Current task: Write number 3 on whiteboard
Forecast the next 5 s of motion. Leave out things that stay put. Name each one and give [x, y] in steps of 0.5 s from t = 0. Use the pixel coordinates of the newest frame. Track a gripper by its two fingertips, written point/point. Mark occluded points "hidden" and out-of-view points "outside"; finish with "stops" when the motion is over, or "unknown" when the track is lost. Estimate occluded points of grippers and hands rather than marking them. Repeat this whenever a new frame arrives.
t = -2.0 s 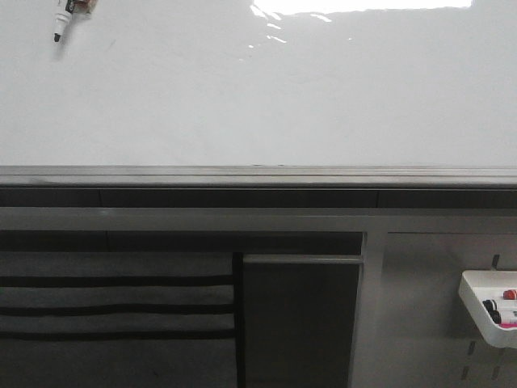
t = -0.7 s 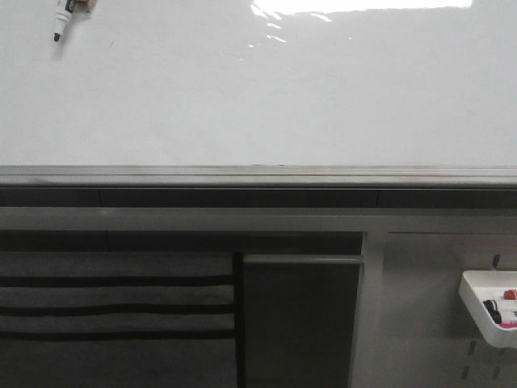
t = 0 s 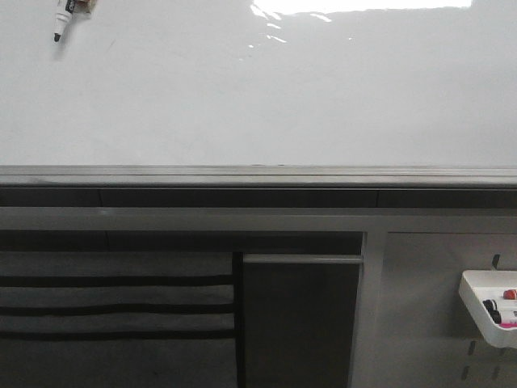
left gripper: outside outside outside outside outside outside [82, 11]/[46, 3] [102, 16]/[54, 6] [83, 10]/[51, 6] [83, 13]/[59, 9] [83, 15]/[65, 12]

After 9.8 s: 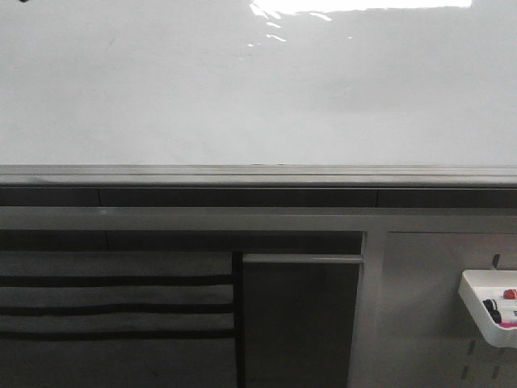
white marker with taped red magnet: hidden hidden [325, 24] [313, 48] [323, 70] [300, 43] [276, 15] [196, 7] [114, 5] [118, 2] [111, 1]
left gripper: outside outside outside outside [47, 42]/[60, 11] outside outside outside [22, 14]/[29, 2] [91, 44]/[100, 12] [93, 38]/[102, 10]
right gripper: outside outside [331, 16]/[349, 23] [308, 46]/[326, 51] [320, 73]/[339, 77] outside outside outside outside outside outside

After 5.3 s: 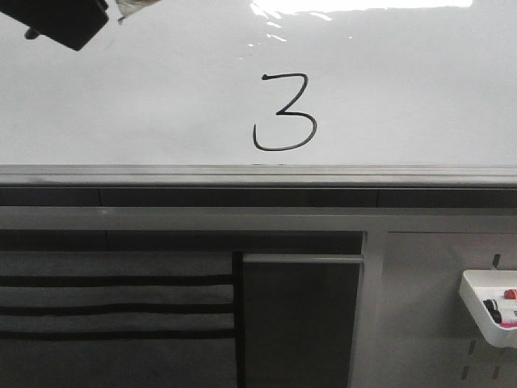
white marker with taped red magnet: [107, 0] [71, 45] [63, 71] stops
left gripper: [95, 33]/[103, 8] [69, 88]/[73, 53] [68, 116]/[78, 77] [74, 114]/[79, 76] outside outside outside outside outside outside outside

